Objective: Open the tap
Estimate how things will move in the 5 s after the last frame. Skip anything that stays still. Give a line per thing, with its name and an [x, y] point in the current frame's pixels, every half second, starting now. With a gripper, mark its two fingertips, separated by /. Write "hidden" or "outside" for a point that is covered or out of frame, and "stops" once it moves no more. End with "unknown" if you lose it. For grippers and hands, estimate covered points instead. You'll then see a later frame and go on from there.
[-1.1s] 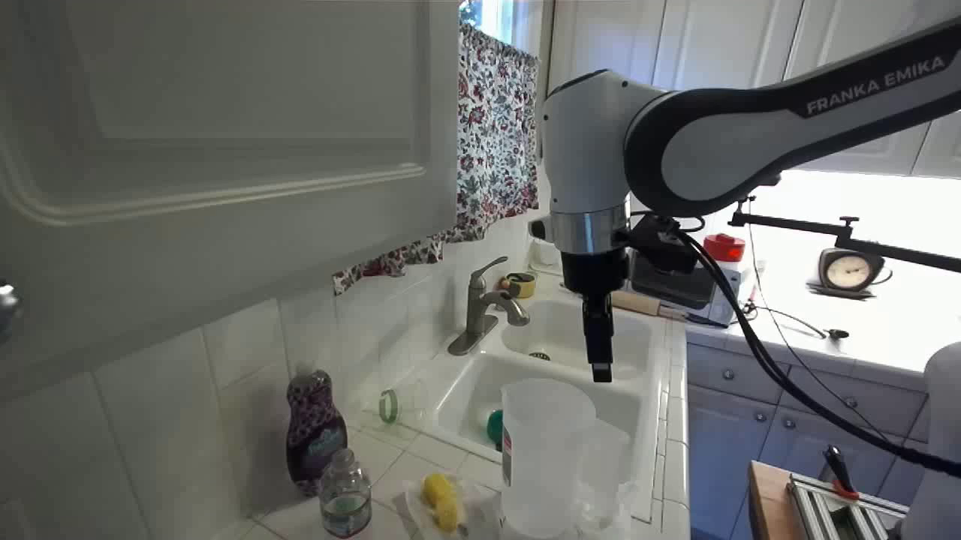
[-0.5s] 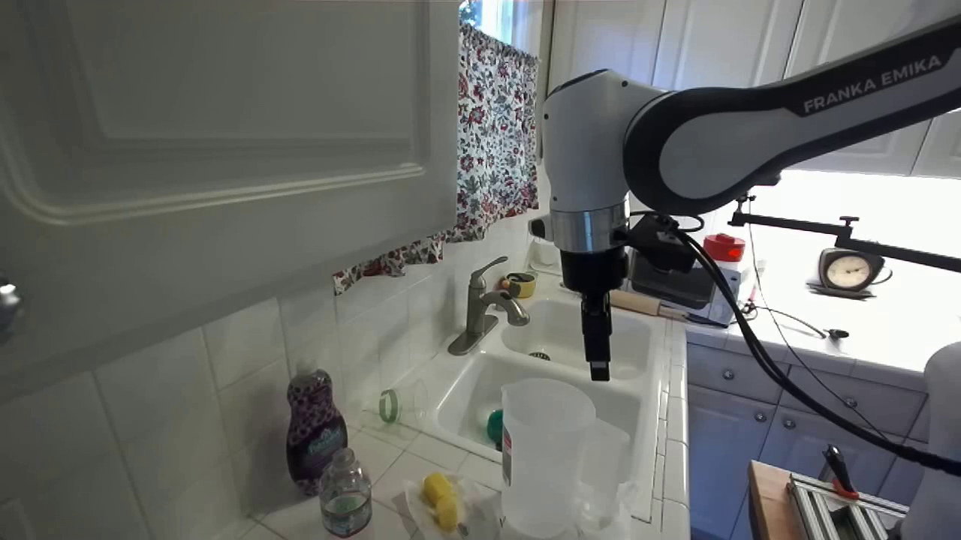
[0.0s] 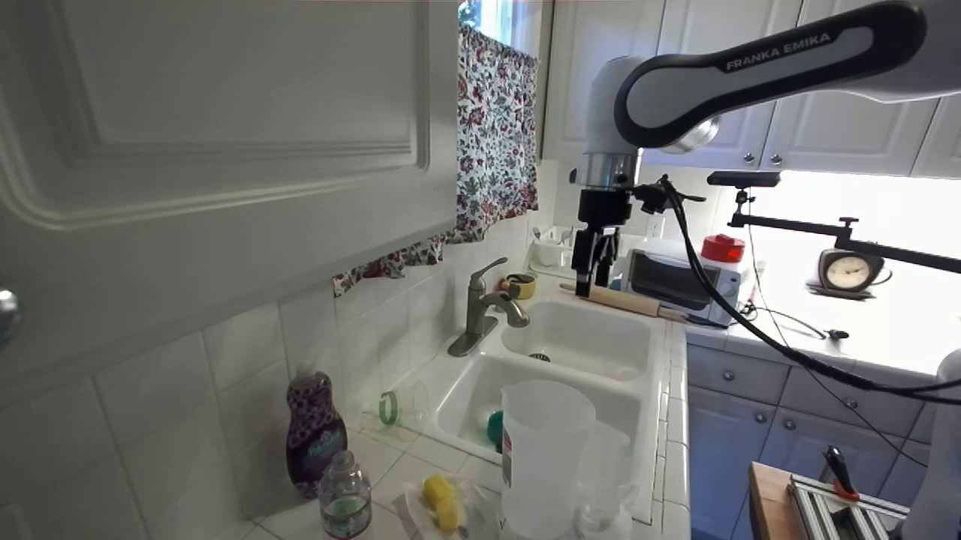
gripper: [601, 285]/[583, 294] [572, 264]/[545, 257] [543, 260]/[517, 243] [538, 257]/[513, 237] [555, 262]/[530, 243] [543, 264]/[519, 243] [527, 265]/[508, 247] [520, 268]/[503, 250] [508, 267]/[493, 250] stops

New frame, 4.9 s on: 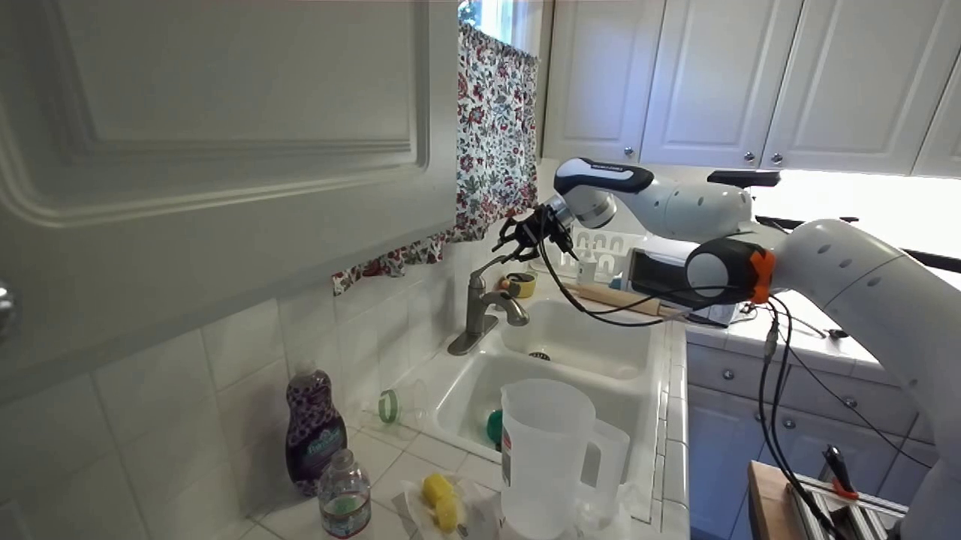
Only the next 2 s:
gripper: [502, 264]/[493, 253] [496, 261]/[493, 256] [494, 259]/[490, 255] [492, 257]/[486, 251] [518, 248]/[500, 234]

